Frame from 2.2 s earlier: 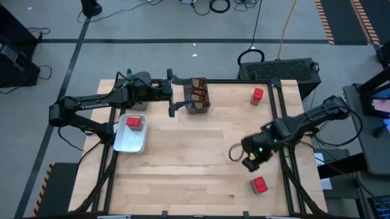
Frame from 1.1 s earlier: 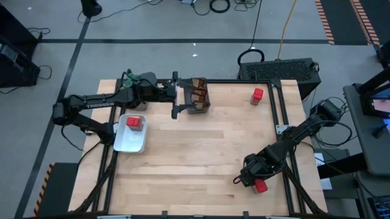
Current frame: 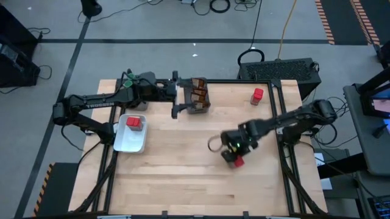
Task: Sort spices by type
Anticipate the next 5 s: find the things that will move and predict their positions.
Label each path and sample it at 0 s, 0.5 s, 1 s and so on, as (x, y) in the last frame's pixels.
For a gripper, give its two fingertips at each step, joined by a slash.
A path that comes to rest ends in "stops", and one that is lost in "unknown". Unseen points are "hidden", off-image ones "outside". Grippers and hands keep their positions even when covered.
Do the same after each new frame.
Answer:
red-lidded spice container: (235, 161) (224, 147) (214, 137) stops
robot's left gripper: (197, 87)/(197, 104) (198, 89)/(197, 105) (197, 88)/(196, 105) (197, 88)/(196, 104) (197, 88)/(196, 104) (197, 88)/(196, 104) (197, 88)/(197, 104) (197, 87)/(197, 103) (203, 97)/(202, 113) (219, 120)/(214, 133) (220, 130)/(213, 142)
robot's right gripper: (233, 164)/(239, 161) (215, 138)/(220, 134) (211, 140)/(215, 134) (208, 139)/(213, 133) (207, 140)/(211, 134) (206, 140)/(211, 132) (203, 133)/(208, 125) (215, 117)/(222, 108) (235, 110)/(242, 100) (247, 112)/(255, 104) (252, 113)/(260, 106)

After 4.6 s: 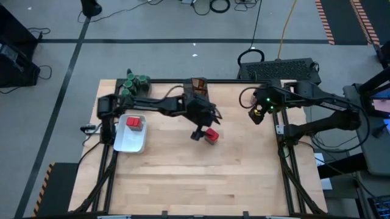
red-lidded spice container: (211, 137) (211, 137) (211, 137) (211, 136) (211, 136) (209, 134) (184, 130) (152, 127) (141, 129) (135, 130) (136, 131)
robot's left gripper: (220, 124)/(214, 136) (219, 131)/(212, 142) (215, 131)/(209, 142) (216, 130)/(210, 141) (217, 130)/(212, 140) (216, 130)/(212, 138) (193, 119)/(190, 127) (153, 120)/(152, 129) (137, 123)/(135, 132) stops

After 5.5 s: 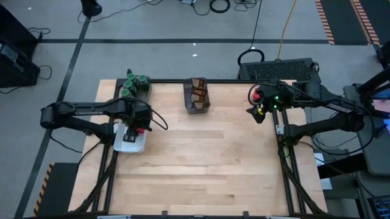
robot's left gripper: (140, 124)/(138, 133) (140, 125)/(138, 133) (140, 125)/(138, 134) (136, 126)/(134, 136) (135, 126)/(133, 135) (135, 126)/(133, 135) (136, 125)/(134, 134) (135, 123)/(133, 135) (139, 123)/(137, 136) (174, 105)/(176, 119) (190, 103)/(192, 116)
robot's right gripper: (247, 110)/(254, 102) (247, 111)/(254, 102) (247, 111)/(254, 102) (247, 111)/(254, 102) (247, 111)/(254, 102) (247, 111)/(254, 102) (247, 111)/(254, 102) (247, 111)/(254, 102) (247, 111)/(254, 102) (248, 109)/(256, 101) (246, 93)/(257, 90)

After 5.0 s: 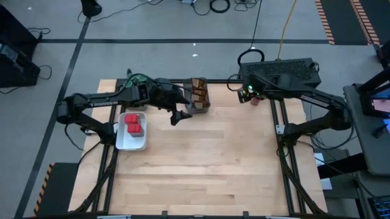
red-lidded spice container: (257, 97) (257, 97) (257, 97) (257, 97) (243, 108) (230, 120) (219, 130) (222, 132) (224, 135) stops
robot's left gripper: (190, 103)/(192, 116) (190, 103)/(192, 116) (190, 103)/(192, 117) (190, 103)/(192, 117) (190, 104)/(192, 117) (190, 103)/(192, 116) (192, 101)/(194, 114) (192, 101)/(194, 114) (192, 102)/(194, 115) (208, 107)/(207, 121) (233, 119)/(229, 133)
robot's right gripper: (246, 93)/(257, 90) (251, 91)/(262, 90) (252, 93)/(263, 95) (251, 93)/(262, 95) (252, 96)/(259, 97) (234, 114)/(241, 112) (218, 132)/(222, 126) (224, 135)/(227, 129) (223, 137)/(227, 127) (232, 129)/(237, 119) (252, 118)/(259, 111)

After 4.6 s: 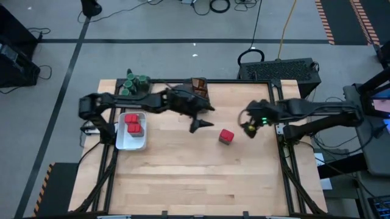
red-lidded spice container: (226, 137) (226, 137) (226, 137) (226, 137) (225, 137) (211, 127) (162, 125) (145, 131) (138, 135) stops
robot's left gripper: (214, 109)/(212, 124) (233, 122)/(229, 136) (230, 130)/(226, 144) (229, 130)/(226, 141) (226, 132)/(225, 140) (215, 120)/(213, 129) (166, 117)/(167, 127) (137, 124)/(138, 133) (140, 131)/(141, 139) stops
robot's right gripper: (238, 126)/(244, 117) (252, 117)/(260, 110) (253, 117)/(260, 110) (253, 115)/(261, 108) (253, 115)/(261, 108) (253, 115)/(260, 108) (247, 115)/(255, 107) (242, 115)/(250, 107) stops

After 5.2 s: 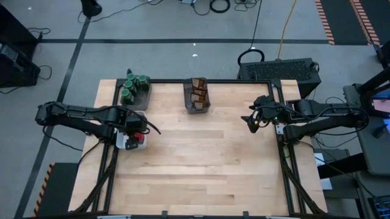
robot's left gripper: (137, 130)/(138, 141) (144, 125)/(145, 137) (172, 105)/(175, 117) (180, 93)/(182, 105) (167, 93)/(168, 104) (144, 93)/(146, 99) (137, 100)/(138, 103) (144, 109)/(144, 110) (153, 123)/(153, 123) stops
robot's right gripper: (241, 117)/(249, 108) (241, 117)/(249, 108) (231, 114)/(236, 103) (212, 111)/(216, 98) (219, 108)/(220, 103) (242, 107)/(242, 107) (244, 115)/(244, 115) (239, 119)/(239, 119) (240, 116)/(240, 116) (238, 122)/(238, 122) (238, 126)/(238, 126)

